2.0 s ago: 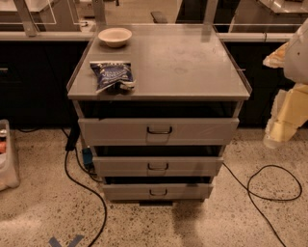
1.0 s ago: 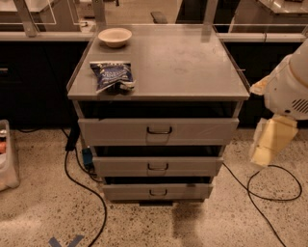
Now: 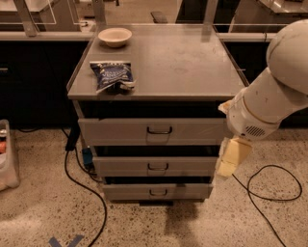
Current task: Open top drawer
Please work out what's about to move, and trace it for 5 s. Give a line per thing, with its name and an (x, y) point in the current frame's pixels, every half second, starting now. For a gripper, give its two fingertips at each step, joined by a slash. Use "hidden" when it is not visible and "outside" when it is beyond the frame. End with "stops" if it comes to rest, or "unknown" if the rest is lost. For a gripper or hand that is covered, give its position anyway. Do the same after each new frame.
robot gripper: (219, 108)/(222, 177) (203, 115)/(206, 180) (196, 116)/(196, 178) (192, 115)/(190, 175) (187, 115)/(185, 172) (182, 114)/(180, 170) (178, 115)/(176, 170) (174, 114)/(172, 168) (174, 115)/(170, 167) (175, 115)/(170, 166) (175, 115)/(169, 164)

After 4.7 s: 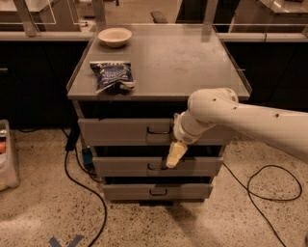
grey top drawer: (159, 127) (159, 127) (159, 128) (159, 130) (159, 131) (159, 131) (159, 132) (159, 132) (159, 132) (159, 134) (159, 136)
robot gripper: (175, 115)/(170, 166) (175, 115)/(169, 163) (175, 116)/(169, 155) (174, 118)/(169, 144) (174, 119)/(169, 140) (174, 119)/(168, 147) (174, 119)/(169, 158) (174, 119)/(171, 168) (175, 120)/(172, 170) (176, 124)/(175, 173) (175, 126)/(175, 175)

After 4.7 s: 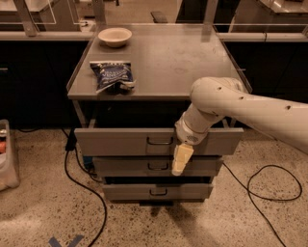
grey top drawer: (159, 135) (159, 137) (159, 138) (159, 142) (159, 144) (159, 144) (159, 144) (160, 146) (160, 148) stops
robot gripper: (176, 125)/(176, 174) (174, 127)/(175, 176) (173, 129)/(174, 178) (175, 133)/(177, 183) (179, 137)/(180, 188) (170, 136)/(173, 185) (165, 138)/(170, 186) (167, 142)/(173, 188) (171, 144)/(180, 190) (172, 145)/(181, 191) (172, 145)/(182, 193)

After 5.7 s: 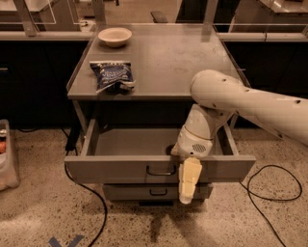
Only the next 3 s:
grey top drawer: (160, 153) (160, 156) (160, 157) (160, 157) (160, 158) (161, 164) (161, 171)
robot gripper: (173, 152)/(185, 201) (176, 159)/(189, 210) (176, 161)/(187, 212) (173, 161)/(184, 211) (170, 161)/(181, 209) (179, 169)/(191, 218) (187, 177)/(201, 226)

